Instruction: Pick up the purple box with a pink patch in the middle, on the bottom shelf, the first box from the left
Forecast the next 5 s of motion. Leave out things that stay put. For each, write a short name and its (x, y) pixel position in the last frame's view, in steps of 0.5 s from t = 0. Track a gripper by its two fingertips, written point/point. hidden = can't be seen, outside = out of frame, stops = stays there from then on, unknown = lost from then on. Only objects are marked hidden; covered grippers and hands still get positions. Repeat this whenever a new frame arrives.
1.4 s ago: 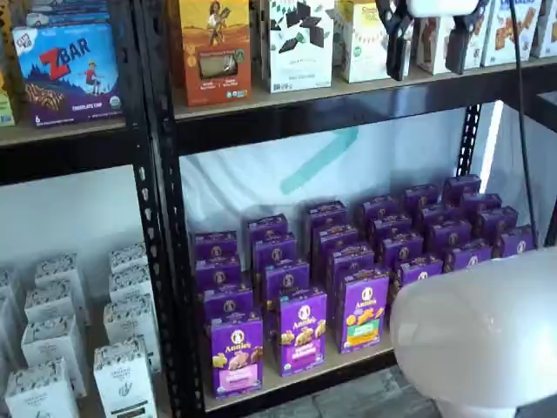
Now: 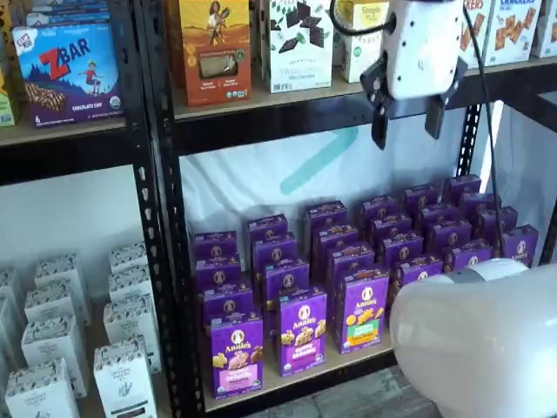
white gripper with black fingers: (379, 147)/(433, 138) (367, 194)/(418, 184) (353, 233)/(399, 225) (340, 263)/(384, 255) (327, 292)/(370, 283) (315, 315)/(356, 305) (305, 327)/(345, 318) (296, 330)/(333, 322) (284, 332)/(320, 324) (275, 332)/(310, 323) (270, 328)/(305, 319)

